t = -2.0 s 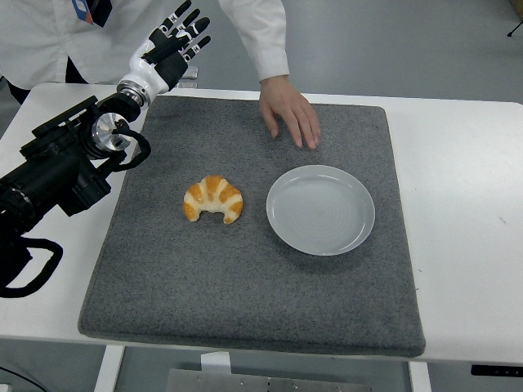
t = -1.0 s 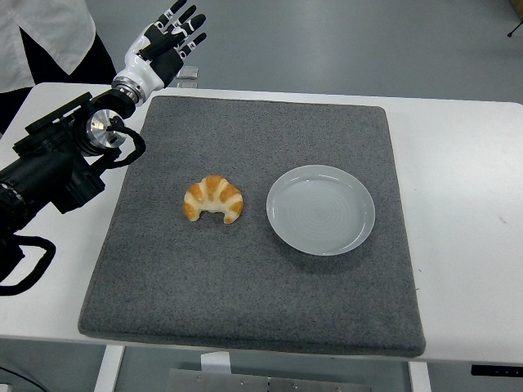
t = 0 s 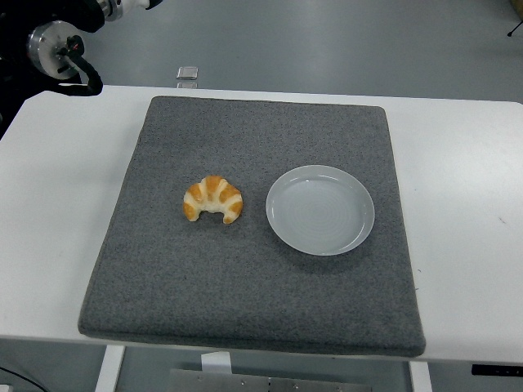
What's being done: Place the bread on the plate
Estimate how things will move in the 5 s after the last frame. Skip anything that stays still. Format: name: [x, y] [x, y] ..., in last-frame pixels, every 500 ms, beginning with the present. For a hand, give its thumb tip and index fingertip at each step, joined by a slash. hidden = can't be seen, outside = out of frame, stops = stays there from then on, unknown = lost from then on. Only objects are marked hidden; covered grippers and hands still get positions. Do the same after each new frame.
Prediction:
croissant: [213, 198] [213, 198] [213, 198] [213, 198] [213, 198] [213, 198] [213, 198] [214, 197] [212, 189] [209, 175] [201, 110]
black and white robot hand: [217, 0]/[192, 0] [255, 72]/[251, 15] [230, 153]/[261, 90] [212, 190]/[247, 132] [212, 210]/[244, 155] [213, 219]/[243, 164] [218, 219]/[247, 167] [222, 216]/[246, 179] [221, 205]/[240, 180] [219, 189]/[238, 169] [210, 127]/[233, 105]

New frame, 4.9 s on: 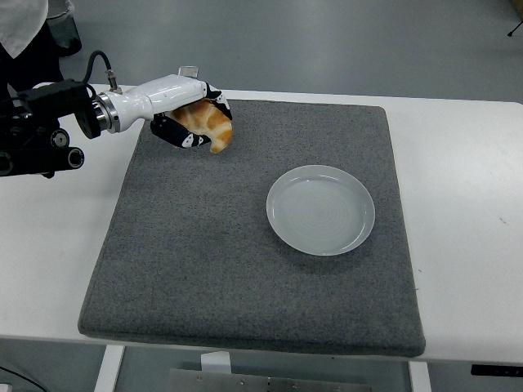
croissant: [200, 122] [204, 49] [252, 36] [317, 63] [365, 133] [340, 173] [330, 198] stops
black and white robot hand: [209, 139]/[231, 118] [215, 68]/[239, 43] [261, 57]/[289, 30] [324, 82]/[354, 58] [369, 149]/[397, 129] [346, 187]/[370, 170] [336, 211]/[359, 195] [336, 213]/[361, 194] [338, 221]/[374, 185] [334, 189]/[370, 131] [310, 81]/[312, 13]

